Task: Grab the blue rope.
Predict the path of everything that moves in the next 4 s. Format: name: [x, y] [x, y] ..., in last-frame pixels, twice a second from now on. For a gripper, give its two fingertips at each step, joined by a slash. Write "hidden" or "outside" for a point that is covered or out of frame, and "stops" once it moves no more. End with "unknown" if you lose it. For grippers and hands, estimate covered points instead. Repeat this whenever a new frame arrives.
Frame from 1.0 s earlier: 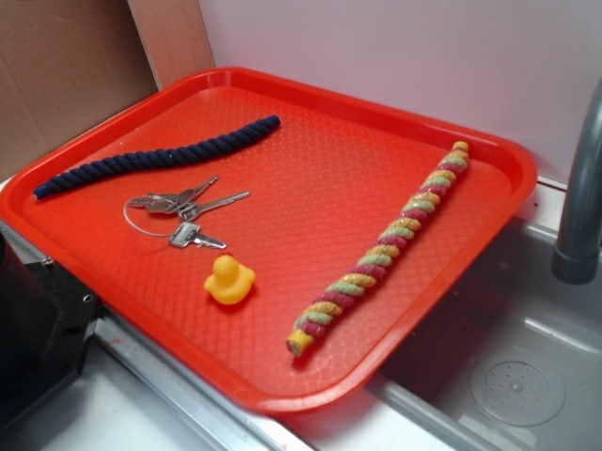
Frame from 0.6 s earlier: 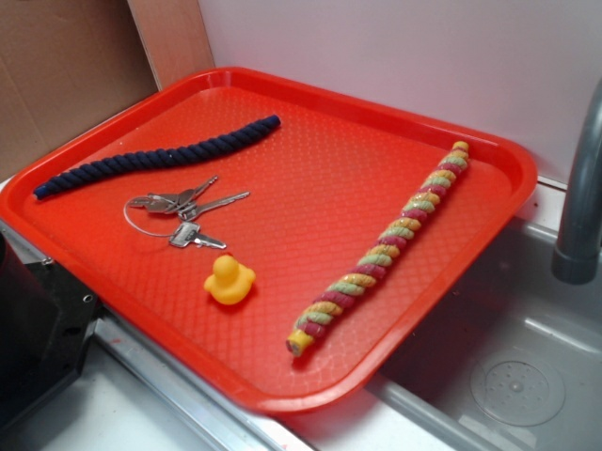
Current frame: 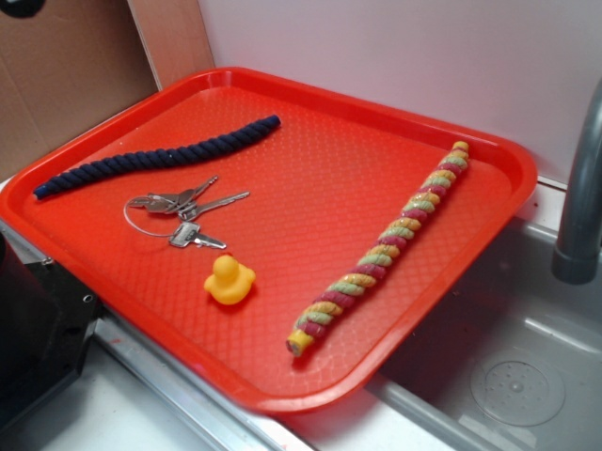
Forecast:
dark blue rope: [158, 158] [158, 158] [158, 158] [158, 158] [159, 158] [161, 156] [162, 154] [141, 123] [140, 71]
robot's right gripper: outside/[33, 6] [47, 13]/[57, 43] [111, 70]/[114, 103] [143, 113]/[143, 148] [160, 147]/[153, 181] [162, 153]/[156, 174] [157, 157]/[153, 172] [135, 126]/[139, 138] [135, 67]/[151, 75]

